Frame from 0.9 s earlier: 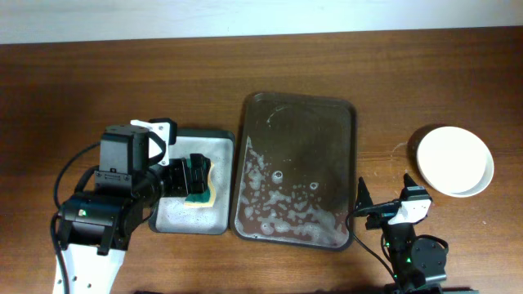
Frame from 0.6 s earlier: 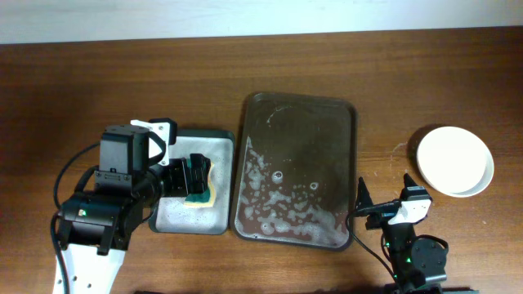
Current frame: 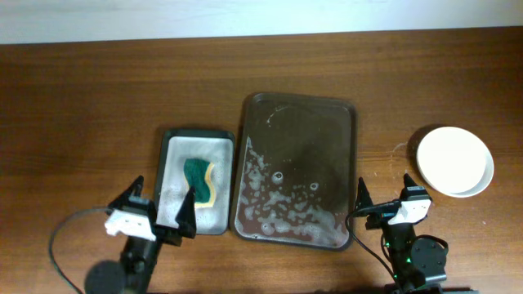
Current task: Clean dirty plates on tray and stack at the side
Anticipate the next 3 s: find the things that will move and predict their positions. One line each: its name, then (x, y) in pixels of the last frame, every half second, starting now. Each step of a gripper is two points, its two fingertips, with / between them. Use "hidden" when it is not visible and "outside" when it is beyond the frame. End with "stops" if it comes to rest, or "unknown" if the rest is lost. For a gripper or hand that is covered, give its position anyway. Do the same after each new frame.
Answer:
robot's left gripper: (145, 176)/(192, 187) (152, 179)/(196, 188) (155, 183)/(197, 191) stops

